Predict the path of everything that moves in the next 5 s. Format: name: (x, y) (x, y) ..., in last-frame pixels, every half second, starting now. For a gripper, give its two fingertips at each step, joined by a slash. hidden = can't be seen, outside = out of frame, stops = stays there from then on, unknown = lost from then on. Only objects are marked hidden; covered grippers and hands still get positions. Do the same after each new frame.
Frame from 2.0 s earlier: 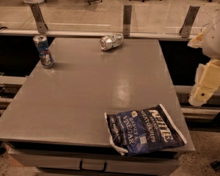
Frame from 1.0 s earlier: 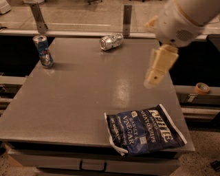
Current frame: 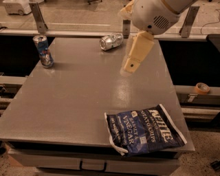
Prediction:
blue and silver Red Bull can: (44, 51) (44, 51) (44, 51) (44, 51) (44, 51) (44, 51) (44, 51) (50, 46) (55, 41) (60, 36) (71, 30)
robot gripper: (125, 74)/(119, 14) (98, 76)/(96, 22) (73, 69)/(77, 24) (58, 65)/(66, 26) (45, 63)/(56, 31) (37, 62)/(47, 38) (34, 59)/(41, 46) (41, 51)/(46, 41) (47, 45)/(51, 37) (51, 40)/(56, 32) (64, 35)/(67, 26)

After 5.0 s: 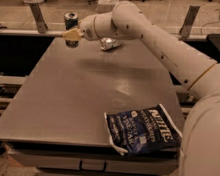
blue and silver Red Bull can: (71, 30) (92, 19) (101, 17) (107, 19) (120, 22) (127, 27) (129, 31) (129, 35) (129, 37) stops
robot gripper: (64, 35)/(67, 26) (84, 25)/(87, 16) (92, 23)/(96, 15) (99, 25)/(103, 17) (113, 28)/(117, 20) (120, 32)/(123, 24) (122, 36)/(126, 29) (121, 39)/(125, 31) (117, 44)/(126, 27) (120, 41)/(129, 23) (131, 25)/(141, 6)

